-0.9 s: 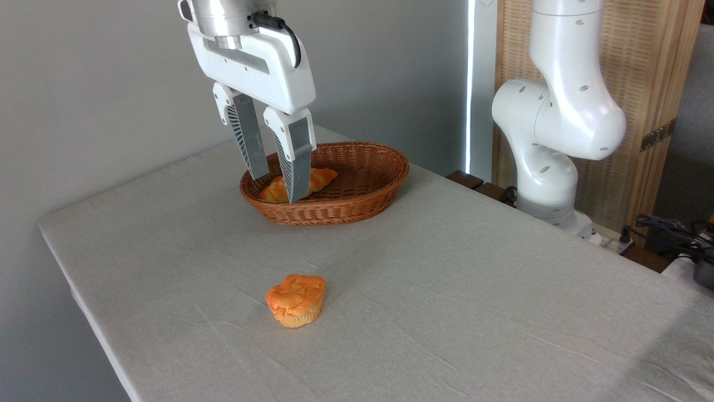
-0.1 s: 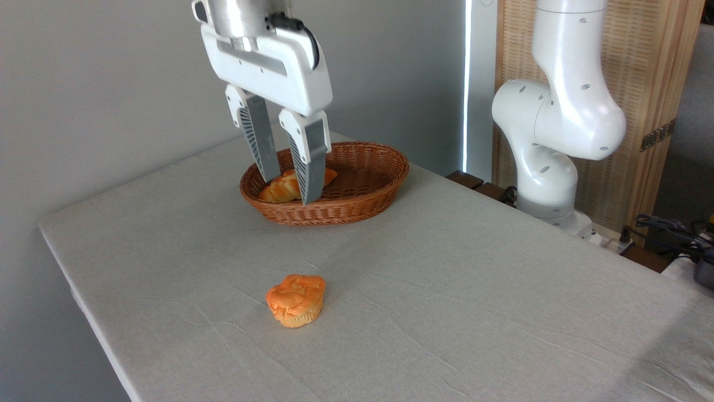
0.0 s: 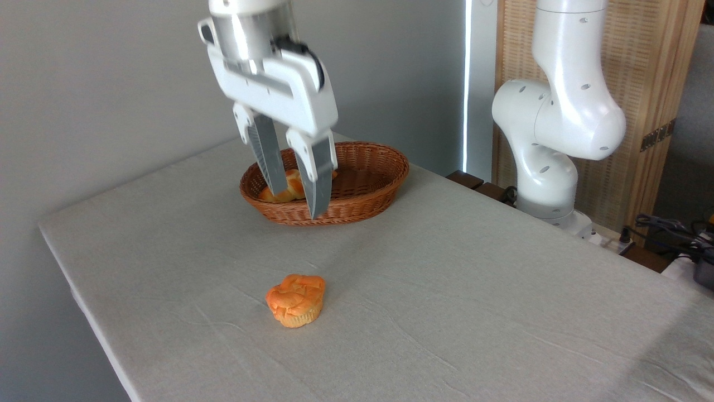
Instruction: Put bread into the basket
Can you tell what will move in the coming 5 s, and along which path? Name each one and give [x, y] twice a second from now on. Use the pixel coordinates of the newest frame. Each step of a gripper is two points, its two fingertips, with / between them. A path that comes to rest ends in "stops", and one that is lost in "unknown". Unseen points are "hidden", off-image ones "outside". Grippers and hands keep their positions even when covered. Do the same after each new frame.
orange muffin: [297, 300] [297, 300] [297, 300] [291, 300] [275, 230] [285, 207] [303, 201] [320, 194] stops
white gripper with gray fingers: [280, 194]/[318, 217] [285, 262]/[320, 290] [287, 282]/[319, 307] [287, 287]/[309, 305] [272, 216]/[291, 231] [281, 195]/[295, 208] [296, 190]/[306, 201] [311, 185]/[317, 195] [278, 161]/[293, 180] [252, 151]/[279, 178] [257, 161]/[288, 184]

